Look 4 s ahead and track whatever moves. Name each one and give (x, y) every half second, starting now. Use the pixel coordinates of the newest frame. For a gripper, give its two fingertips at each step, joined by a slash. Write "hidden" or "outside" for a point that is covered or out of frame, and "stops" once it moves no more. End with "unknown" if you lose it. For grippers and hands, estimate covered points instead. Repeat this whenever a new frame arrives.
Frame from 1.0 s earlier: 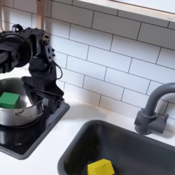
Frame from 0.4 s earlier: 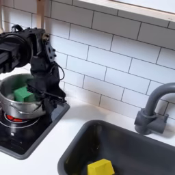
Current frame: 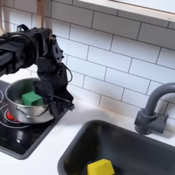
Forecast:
steel pot: (33, 101) (40, 109) (44, 113) (45, 114) stops
green cube: (33, 101) (40, 109) (43, 112) (44, 113) (44, 113) (44, 113) (44, 113) (45, 113) (47, 113)
gripper: (57, 110)/(58, 111) (67, 119)/(67, 120) (65, 123)/(72, 126) (58, 103)/(77, 112) (40, 91)/(61, 99) (18, 86)/(41, 94) (28, 109)/(49, 117) (33, 118)/(52, 126) (35, 95)/(56, 103)

